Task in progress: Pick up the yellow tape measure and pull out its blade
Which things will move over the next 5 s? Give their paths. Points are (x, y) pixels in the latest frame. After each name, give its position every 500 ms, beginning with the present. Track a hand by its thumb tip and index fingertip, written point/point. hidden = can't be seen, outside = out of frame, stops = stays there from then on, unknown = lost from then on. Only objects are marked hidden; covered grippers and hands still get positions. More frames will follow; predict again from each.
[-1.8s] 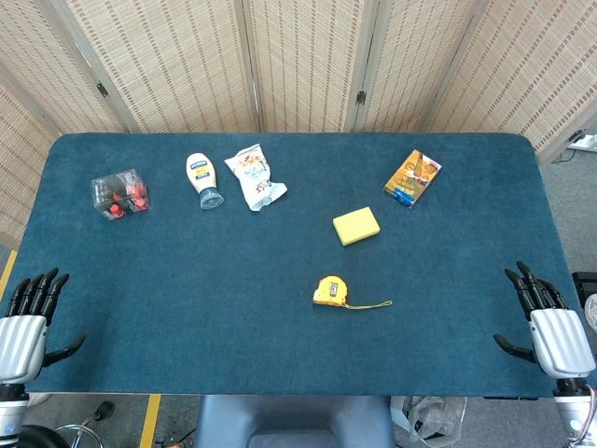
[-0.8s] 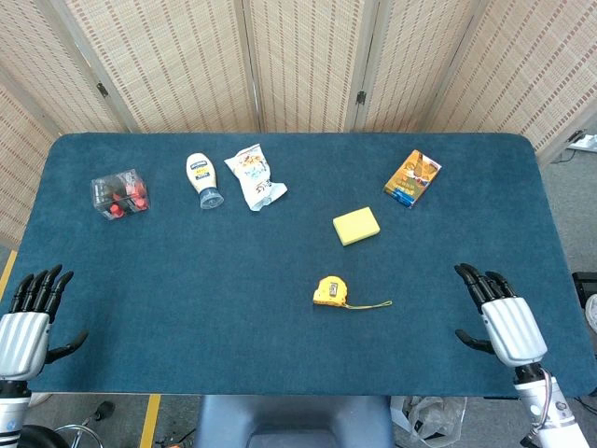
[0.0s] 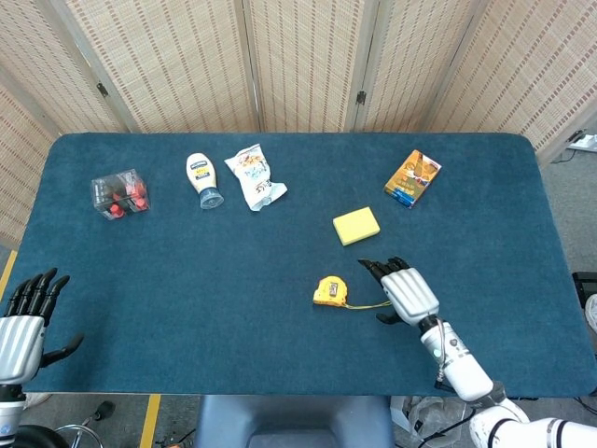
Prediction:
yellow tape measure: (330, 291) (330, 291) (329, 290) (329, 289) (329, 289) (329, 289) (326, 287) (299, 271) (272, 260) (251, 256) (241, 255)
left robot hand: (83, 335)/(69, 276) (84, 336)/(71, 278) (81, 337)/(69, 279) (81, 336)/(70, 279) (81, 336)/(69, 279) (79, 337)/(66, 280) (90, 328)/(80, 271) (140, 301)/(130, 239) (186, 284)/(174, 219) (216, 278)/(204, 216) (228, 272)/(214, 211)
right robot hand: (377, 315)/(358, 260) (347, 311)/(328, 264) (333, 306)/(315, 261) (334, 305)/(317, 265) (334, 305)/(319, 270) (335, 306)/(321, 273) (330, 302)/(319, 270) (303, 288)/(290, 255) (276, 279)/(263, 244) (254, 274)/(245, 240) (243, 273)/(236, 238)

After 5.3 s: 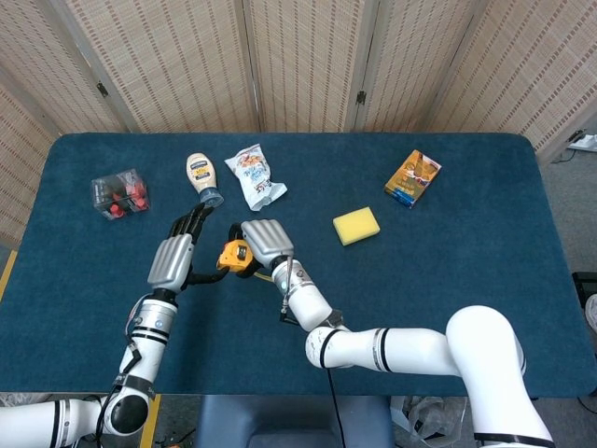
yellow tape measure: (235, 256) (233, 256) (233, 256) (234, 254) (236, 254) (239, 252) (242, 249) (246, 245) (261, 241) (288, 236) (320, 237)
left robot hand: (229, 268)/(214, 208) (225, 267)/(210, 209) (223, 267)/(208, 210) (218, 262)/(202, 209) (210, 255)/(196, 208) (204, 252)/(200, 223) (201, 250)/(204, 246) (198, 248)/(201, 245) (185, 244)/(188, 241) (170, 242)/(173, 238) (152, 241)/(155, 238)
right robot hand: (237, 274)/(230, 240) (235, 275)/(228, 240) (234, 275)/(227, 240) (235, 273)/(229, 239) (238, 272)/(231, 237) (240, 270)/(234, 235) (243, 267)/(237, 232) (247, 263)/(241, 229) (263, 259)/(255, 224) (290, 254)/(282, 219) (322, 255)/(313, 220)

